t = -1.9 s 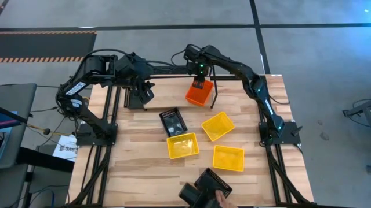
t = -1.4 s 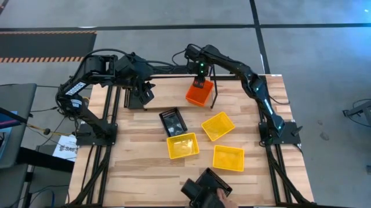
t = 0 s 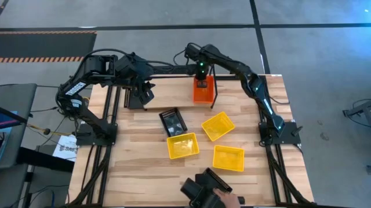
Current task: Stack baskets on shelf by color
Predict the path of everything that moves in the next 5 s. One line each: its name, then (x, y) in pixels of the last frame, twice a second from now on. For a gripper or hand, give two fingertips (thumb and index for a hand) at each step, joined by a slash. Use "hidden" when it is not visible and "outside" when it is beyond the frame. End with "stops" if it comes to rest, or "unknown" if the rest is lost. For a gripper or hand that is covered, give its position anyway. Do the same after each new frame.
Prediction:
black plastic basket: (173, 122) (173, 122) (173, 122) (173, 122) (173, 122) (173, 122) (173, 122) (171, 120) (173, 117) (174, 114) (173, 95)
hand on the right: (218, 200)/(214, 190) (219, 198)/(213, 188) (217, 197)/(211, 185) (211, 200)/(207, 190) (205, 205)/(206, 197) outside outside outside outside outside outside
robot's left gripper: (151, 80)/(154, 85) (151, 78)/(154, 84) (151, 79)/(154, 84) (151, 79)/(154, 84) (151, 82)/(154, 87) (165, 107)/(167, 111) (163, 108)/(166, 112) (162, 113)/(163, 117) (161, 114)/(162, 118) (167, 107)/(167, 107) (164, 82)/(164, 82)
robot's right gripper: (199, 80)/(199, 80) (194, 81)/(194, 80) (193, 81)/(193, 79) (194, 80)/(193, 76) (188, 76)/(188, 71) (211, 74)/(211, 68) (221, 80)/(221, 73) (211, 82)/(211, 75) stops

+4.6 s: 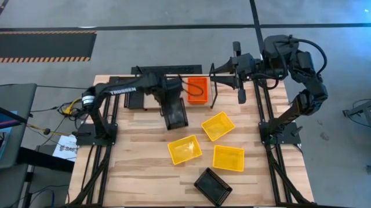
black plastic basket: (174, 114) (173, 91) (172, 96) (176, 90) stops
robot's left gripper: (166, 100)/(166, 100) (165, 80)/(165, 80) (168, 84)/(168, 84) (171, 77)/(171, 77) (171, 79)/(171, 79) (170, 79)/(171, 82) (169, 75)/(170, 80) (162, 71)/(163, 76) (160, 69)/(161, 74) (160, 70)/(161, 75) (161, 72)/(162, 77)
robot's right gripper: (211, 80)/(210, 73) (211, 81)/(210, 73) (210, 80)/(210, 72) (210, 80)/(210, 72) (210, 80)/(210, 72) (210, 80)/(210, 72) (213, 84)/(213, 78) (215, 122)/(217, 118) (220, 168)/(224, 165) (224, 193)/(228, 190) (226, 189)/(232, 183)

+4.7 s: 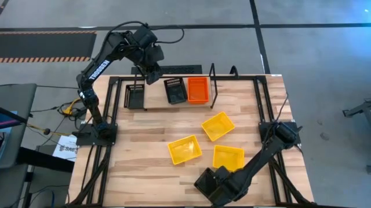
black plastic basket: (213, 187) (213, 187) (212, 186) (204, 179) (192, 147) (202, 109) (211, 72) (217, 55) stops
robot's left gripper: (160, 70)/(162, 75) (162, 74)/(163, 79) (162, 75)/(164, 80) (163, 73)/(164, 78) (168, 77)/(169, 82) (176, 82)/(177, 87) (184, 71)/(184, 76) (201, 59)/(204, 68) (211, 58)/(215, 67) (212, 61)/(212, 61) (211, 57)/(211, 57)
robot's right gripper: (229, 189)/(233, 185) (223, 189)/(229, 183) (220, 189)/(225, 184) (217, 182)/(217, 182) (204, 135)/(204, 134) (209, 86)/(209, 86) (228, 59)/(228, 59) (234, 54)/(234, 54) (233, 57)/(233, 57) (231, 60)/(231, 59) (222, 70)/(227, 65)

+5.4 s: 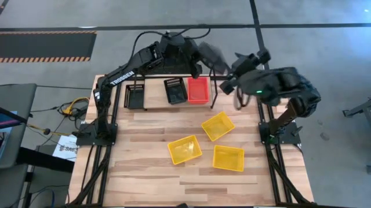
black plastic basket: (212, 58) (185, 71) (177, 72) (176, 75) (179, 86) (177, 86) (177, 88) (176, 90) (176, 92) (177, 94) (181, 94)
robot's left gripper: (203, 55)/(203, 55) (175, 69)/(175, 69) (168, 74)/(168, 74) (164, 83)/(164, 83) (174, 88)/(174, 88) (167, 88)/(167, 88) (167, 89)/(167, 89) (168, 95)/(168, 95) (168, 95)/(168, 95) (168, 94)/(170, 94) (172, 90)/(176, 89)
robot's right gripper: (224, 62)/(235, 53) (251, 50)/(263, 40) (259, 44)/(272, 35) (256, 45)/(268, 36) (249, 48)/(261, 39) (248, 50)/(260, 40) stops

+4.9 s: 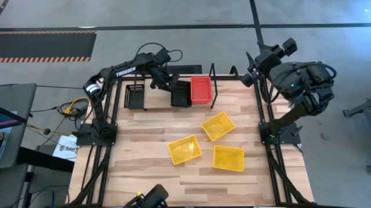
black plastic basket: (134, 96) (134, 96) (134, 96) (134, 96) (134, 96) (134, 96) (134, 96) (134, 96) (134, 96) (134, 96) (128, 91)
robot's left gripper: (172, 92)/(177, 91) (165, 84)/(169, 84) (151, 80)/(156, 82) (126, 87)/(132, 90) (115, 97)/(122, 99) (122, 101)/(128, 101) (121, 98)/(127, 97) (124, 103)/(129, 102) (123, 105)/(128, 104) (126, 108)/(129, 107) (123, 104)/(123, 104)

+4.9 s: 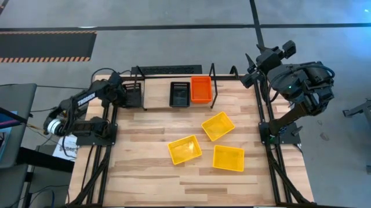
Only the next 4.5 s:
black plastic basket: (132, 95) (116, 76) (108, 71) (124, 62) (162, 60) (179, 46) (179, 47) (179, 49) (178, 43) (179, 37)
robot's left gripper: (126, 107)/(126, 107) (113, 88)/(113, 88) (107, 83)/(107, 83) (123, 72)/(123, 72) (160, 65)/(160, 65) (170, 48)/(170, 48) (168, 47)/(168, 47) (167, 48)/(167, 48) (166, 45)/(166, 45) (171, 38)/(171, 38)
robot's right gripper: (246, 53)/(257, 44) (246, 51)/(257, 43) (226, 51)/(235, 43) (196, 51)/(202, 44) (197, 55)/(204, 47) (196, 53)/(206, 46) (187, 49)/(198, 43) (185, 47)/(196, 42) (200, 47)/(212, 42) (192, 49)/(203, 45)

